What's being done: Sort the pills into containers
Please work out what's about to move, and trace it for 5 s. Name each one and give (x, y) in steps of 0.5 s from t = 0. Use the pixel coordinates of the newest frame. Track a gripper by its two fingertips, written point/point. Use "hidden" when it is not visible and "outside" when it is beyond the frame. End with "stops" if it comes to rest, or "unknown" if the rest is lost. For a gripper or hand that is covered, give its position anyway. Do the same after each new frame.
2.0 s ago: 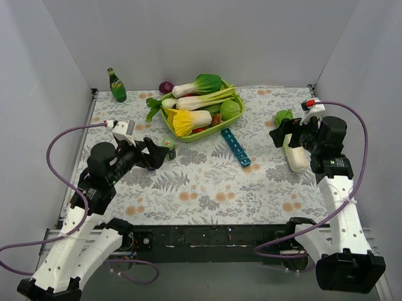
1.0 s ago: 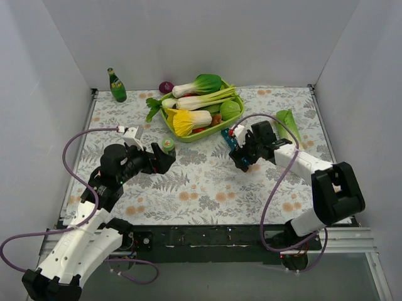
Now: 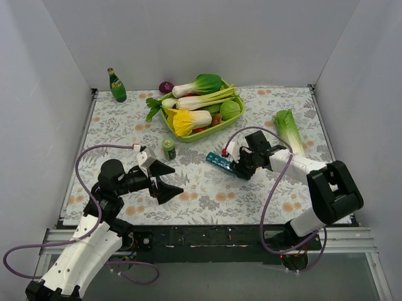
teal weekly pill organizer: (228, 166) (226, 188) (227, 193) (227, 193) (227, 194) (227, 195) (227, 195) (227, 194) (226, 194) (226, 193) (225, 191)
robot's left gripper: (175, 170)/(184, 189) (183, 176)/(187, 195) (186, 177)/(192, 182) (199, 189)/(199, 189) (208, 193)/(209, 193) (212, 195)/(213, 195) (213, 193)/(213, 193) (213, 192)/(214, 192) (213, 192)/(214, 192) (213, 191)/(214, 191) (214, 194)/(214, 194)
robot's right gripper: (238, 176)/(240, 167) (240, 197)/(237, 187) (242, 203)/(235, 185) (223, 202)/(217, 184) (221, 206)/(217, 189) (220, 202)/(217, 188) (219, 201)/(218, 190) (218, 198)/(217, 189) (218, 197)/(217, 189) (218, 196)/(218, 189) (220, 194)/(220, 184)

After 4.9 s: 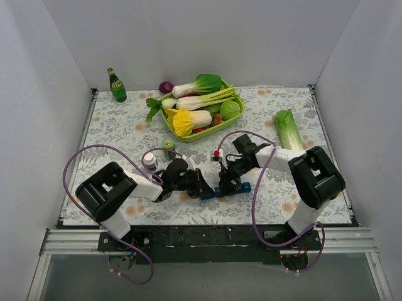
robot's left gripper: (214, 194)/(214, 194) (211, 199)/(212, 198) (199, 195)/(203, 194) (188, 165)/(203, 179) (194, 170)/(200, 194) (205, 179)/(206, 202) (211, 173)/(213, 193) (208, 172)/(213, 187) (210, 161)/(217, 175) (207, 163)/(215, 176) (204, 148)/(217, 161)
robot's right gripper: (219, 195)/(219, 185) (219, 185)/(221, 175) (220, 184)/(223, 167) (232, 201)/(236, 182) (234, 195)/(235, 185) (233, 198)/(233, 188) (232, 199)/(232, 188) (232, 196)/(232, 186) (231, 198)/(231, 188) (231, 202)/(231, 187) (230, 197)/(230, 177)

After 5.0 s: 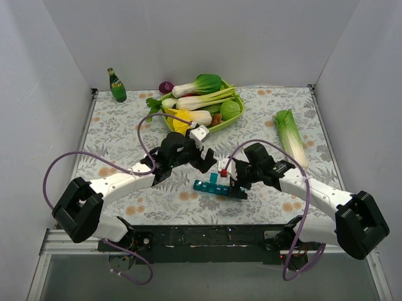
white pill bottle: hidden (150, 162) (150, 162) (150, 162) (150, 162) (150, 162) (150, 162) (150, 162) (151, 162) (158, 164) (178, 176)
robot's left gripper: (204, 147)/(216, 160) (203, 173)/(210, 178) (206, 180)/(212, 184) (206, 180)/(212, 183) (206, 179)/(212, 183) (202, 171)/(212, 177) (147, 148)/(167, 145) (141, 164)/(158, 156) (143, 163)/(154, 159) (148, 162)/(159, 158) (172, 174)/(179, 170)
robot's right gripper: (229, 195)/(229, 175) (224, 186)/(224, 185) (223, 189)/(223, 188) (228, 188)/(228, 186) (231, 193)/(231, 192) (232, 189)/(232, 181) (237, 184)/(240, 165) (237, 183)/(240, 164) (237, 184)/(239, 166) (238, 191)/(238, 171) (234, 192)/(230, 170)

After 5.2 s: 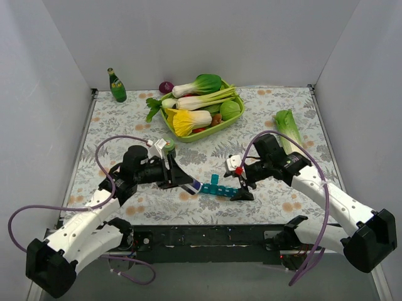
white pill bottle: (189, 184) (208, 180) (215, 176) (217, 173) (217, 174) (217, 173) (217, 173) (218, 173) (218, 175) (222, 177) (224, 182)
robot's left gripper: (185, 182)/(192, 179) (205, 181)/(212, 175) (213, 176)/(220, 170) (213, 172)/(219, 166) (212, 173)/(218, 167) (214, 172)/(218, 166) (211, 173)/(216, 168) (212, 172)/(216, 167) (206, 175)/(211, 166) (187, 175)/(197, 178) (194, 173)/(204, 197)
robot's right gripper: (229, 199)/(224, 176) (224, 192)/(222, 170) (214, 186)/(215, 166) (213, 180)/(215, 167) (213, 181)/(213, 168) (211, 184)/(211, 170) (212, 183)/(212, 167) (212, 182)/(211, 169) (216, 183)/(215, 170) (221, 187)/(219, 174) (224, 194)/(220, 181)

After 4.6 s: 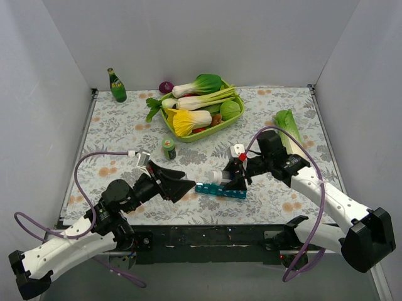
white pill bottle: (223, 177) (224, 183) (224, 186) (224, 186) (224, 186) (226, 184) (227, 181) (226, 177) (226, 181) stops
white bottle cap: (214, 177) (215, 183) (215, 186) (215, 186) (215, 186) (218, 184) (218, 181) (217, 177) (218, 181) stops
robot's left gripper: (185, 172)/(196, 181) (196, 174)/(204, 199) (201, 175)/(206, 202) (202, 175)/(208, 202) (210, 174)/(214, 201) (219, 182)/(220, 189) (214, 180)/(219, 180) (212, 183)/(222, 171) (199, 182)/(204, 204) (213, 173)/(215, 196) (220, 180)/(220, 187)
robot's right gripper: (222, 188)/(220, 175) (224, 195)/(220, 182) (224, 196)/(220, 183) (224, 196)/(220, 183) (224, 196)/(220, 183) (225, 196)/(221, 182) (223, 190)/(221, 177) (225, 186)/(225, 173) (226, 191)/(223, 178) stops

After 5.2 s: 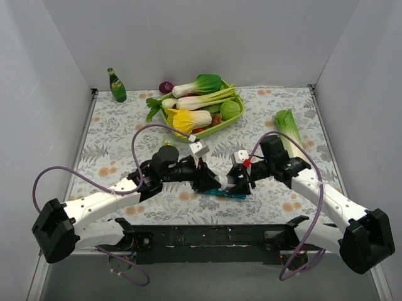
white pill bottle: (227, 182) (227, 177) (227, 177) (227, 177) (227, 177) (227, 177) (228, 176) (229, 175) (235, 167) (252, 113) (283, 99)
white bottle cap: (219, 182) (219, 176) (218, 176) (218, 176) (218, 176) (218, 176) (219, 176) hidden hidden hidden (163, 188)
robot's left gripper: (218, 178)/(221, 183) (217, 177)/(222, 172) (208, 179)/(218, 171) (205, 173)/(210, 197) (215, 163)/(218, 188) (219, 169)/(221, 182) (218, 172)/(222, 178) (210, 173)/(215, 169) (171, 191)/(178, 187) (156, 191)/(171, 179) (153, 184)/(170, 173)
robot's right gripper: (226, 193)/(223, 180) (225, 187)/(224, 174) (226, 187)/(225, 174) (226, 187)/(225, 174) (226, 187)/(224, 174) (226, 187)/(224, 174) (226, 186)/(225, 173) (226, 185)/(226, 172) (231, 177)/(233, 165) (243, 121)/(251, 109) (264, 103)/(275, 88)

